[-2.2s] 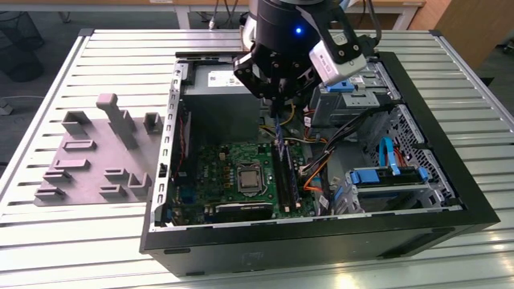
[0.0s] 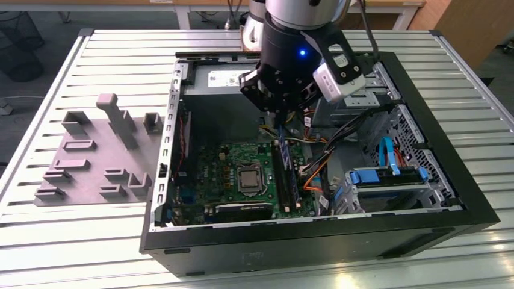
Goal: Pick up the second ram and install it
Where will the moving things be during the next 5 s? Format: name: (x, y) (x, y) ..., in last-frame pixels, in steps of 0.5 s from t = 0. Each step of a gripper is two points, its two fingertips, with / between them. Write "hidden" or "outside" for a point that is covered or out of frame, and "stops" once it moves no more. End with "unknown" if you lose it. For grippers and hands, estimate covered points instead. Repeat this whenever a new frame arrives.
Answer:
RAM stick: (284, 141) (283, 145) (282, 150) (282, 156) (281, 159) (281, 161) (281, 163) (281, 165) (282, 167) stops
gripper: (280, 132)/(278, 132) (279, 136)/(277, 136) (279, 140)/(277, 141) (279, 146)/(277, 146) (279, 149)/(276, 149) (278, 152)/(276, 152) (278, 154)/(276, 154) (279, 155)/(277, 155) (280, 157)/(278, 157) (281, 160)/(279, 160) (281, 162)/(279, 162)

